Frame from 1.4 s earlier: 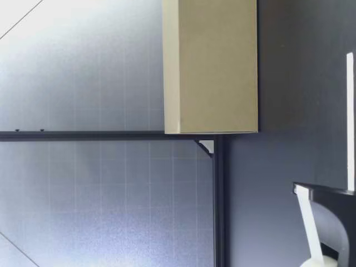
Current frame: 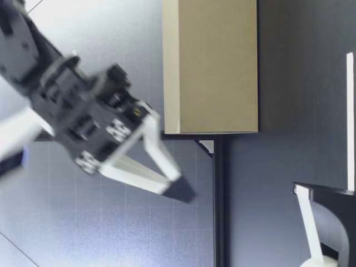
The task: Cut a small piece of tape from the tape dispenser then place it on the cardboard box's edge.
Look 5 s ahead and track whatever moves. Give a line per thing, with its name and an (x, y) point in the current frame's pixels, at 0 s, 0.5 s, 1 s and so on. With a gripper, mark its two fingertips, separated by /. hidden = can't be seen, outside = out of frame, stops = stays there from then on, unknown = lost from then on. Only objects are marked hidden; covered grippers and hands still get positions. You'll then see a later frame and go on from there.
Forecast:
small piece of translucent tape: (308, 215) (308, 215) (308, 215) (308, 215) (308, 215) (308, 215) (304, 216) (283, 212) (280, 177) (294, 156) (313, 155)
robot's right gripper: (175, 191)/(175, 190) (230, 205)/(230, 205) (256, 215)/(256, 215) (251, 235)/(271, 219) (278, 236)/(294, 220) (287, 234)/(298, 223) (293, 228)/(295, 226) (267, 235)/(269, 233) (259, 194)/(261, 192) (272, 173)/(274, 172) (293, 164)/(295, 162)

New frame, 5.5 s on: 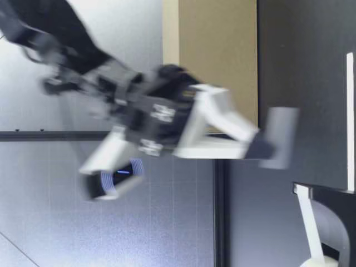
small piece of translucent tape: (279, 138) (184, 147) (129, 163) (118, 174) (120, 178) (122, 182) (122, 183) (123, 185) (124, 166) (135, 140) (150, 129)
robot's left gripper: outside outside (121, 228)/(117, 236) (116, 219)/(111, 225) (112, 217)/(107, 223) (112, 219)/(111, 220) (111, 221)/(111, 221) (111, 221)/(111, 221) (111, 206)/(111, 206) (120, 161)/(120, 161) (151, 146)/(151, 146)
robot's right gripper: (251, 152)/(252, 151) (148, 155)/(149, 155) (104, 175)/(105, 175) (89, 185)/(89, 185) (100, 192)/(101, 192) (101, 192)/(101, 192) (101, 191)/(102, 191) (103, 194)/(110, 191) (119, 149)/(123, 146) (94, 110)/(95, 104) (106, 100)/(105, 98)

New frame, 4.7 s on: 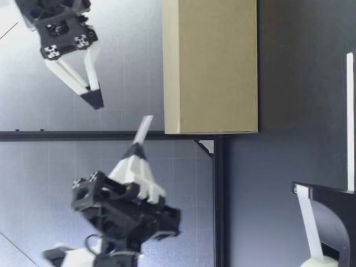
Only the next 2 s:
small piece of translucent tape: (141, 132) (155, 127) (169, 123) (177, 123) (177, 123)
robot's left gripper: (136, 157)/(136, 157) (155, 143)/(155, 143) (165, 147)/(165, 147) (174, 148)/(174, 148) (175, 149)/(175, 149)
robot's right gripper: (93, 103)/(94, 96) (120, 102)/(120, 102) (141, 115)/(141, 115) (164, 120)/(164, 120) (171, 125)/(171, 125)

